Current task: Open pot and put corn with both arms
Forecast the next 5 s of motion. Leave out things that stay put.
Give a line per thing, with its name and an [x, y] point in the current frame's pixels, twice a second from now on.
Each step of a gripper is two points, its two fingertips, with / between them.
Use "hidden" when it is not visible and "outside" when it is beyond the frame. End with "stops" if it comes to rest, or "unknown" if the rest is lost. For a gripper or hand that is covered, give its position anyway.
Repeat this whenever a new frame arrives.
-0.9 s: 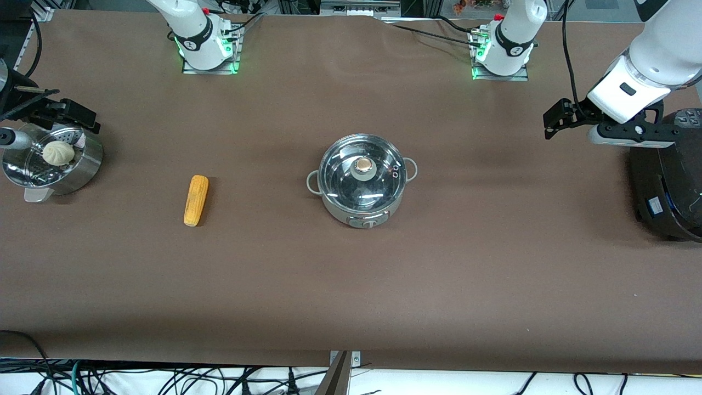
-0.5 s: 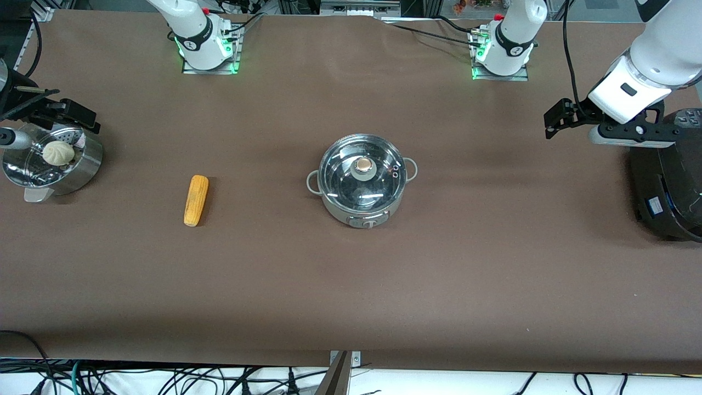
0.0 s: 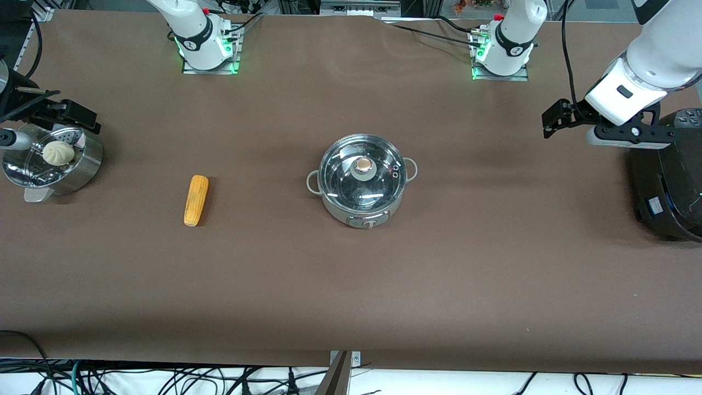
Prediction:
yellow corn cob: [196, 200] [196, 200] [196, 200] [196, 200] [196, 200] [196, 200] [195, 199] [217, 190] [271, 177] [306, 180] [341, 184]
glass pot lid with knob: [362, 172] [362, 172] [362, 172] [362, 172] [362, 172] [362, 172] [440, 163] [497, 171] [499, 198] [496, 199] [493, 200]
robot's left gripper: [547, 135]/[590, 137] [507, 133]/[549, 140] [411, 141]/[450, 144] [347, 159]/[380, 159] [347, 167]/[379, 168] [354, 168]/[371, 169] [400, 154]/[420, 153] [516, 172]/[537, 173] [489, 195]/[505, 197] [505, 196]/[536, 199] [543, 154]/[587, 157]
robot's right gripper: [54, 126]/[96, 130] [54, 126]/[96, 130] [91, 177]/[128, 180] [145, 211]/[175, 214] [174, 212]/[201, 213] [182, 200]/[209, 201] [189, 192]/[207, 193] [198, 188]/[211, 189] [302, 155]/[315, 155] [353, 170]/[364, 171] [353, 175]/[363, 176]

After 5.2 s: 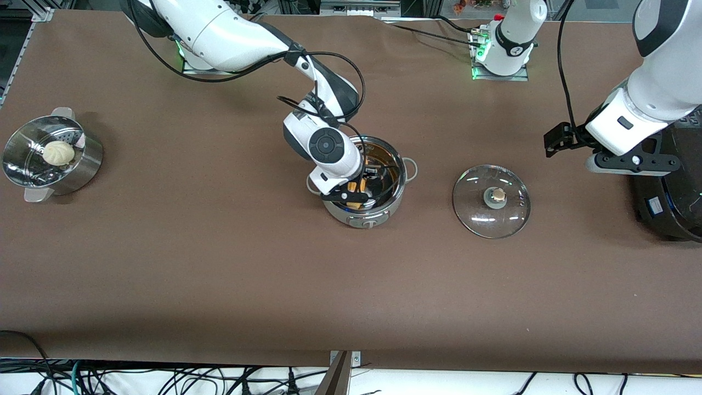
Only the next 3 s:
robot's left gripper: [549, 153]/[593, 155] [552, 149]/[596, 147] [570, 148]/[615, 149] [567, 143]/[612, 144] stops
robot's right gripper: [354, 176]/[363, 177] [351, 177]/[370, 178] [320, 160]/[354, 162] [165, 171]/[205, 177] [87, 169]/[124, 183] [50, 134]/[85, 151] [15, 135]/[58, 140]

